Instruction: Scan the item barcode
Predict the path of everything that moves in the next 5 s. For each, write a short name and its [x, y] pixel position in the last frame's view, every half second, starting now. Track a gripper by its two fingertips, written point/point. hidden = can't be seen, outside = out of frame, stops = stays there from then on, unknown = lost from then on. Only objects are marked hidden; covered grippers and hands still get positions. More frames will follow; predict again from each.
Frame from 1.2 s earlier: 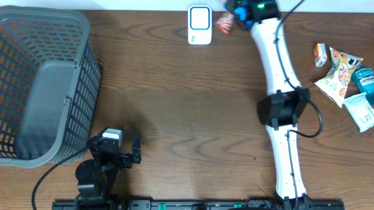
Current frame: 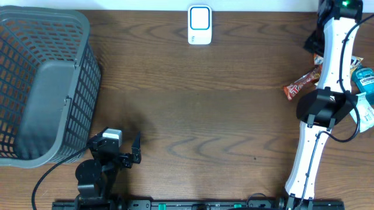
robot's right gripper: [316, 51]/[333, 61] [293, 10]/[333, 24] [319, 36]/[367, 45] [355, 68]/outside [350, 63]/outside [307, 95]/[358, 81] [287, 119]/[331, 106] [276, 118]/[315, 108] [269, 116]/[304, 108] [264, 121]/[296, 117] [265, 120]/[298, 117]

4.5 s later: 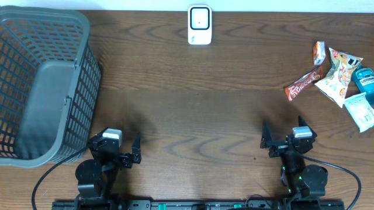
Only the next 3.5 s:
robot's left gripper: [110, 129]/[139, 133] [110, 129]/[139, 133] [112, 127]/[141, 133] [107, 118]/[138, 122] stops

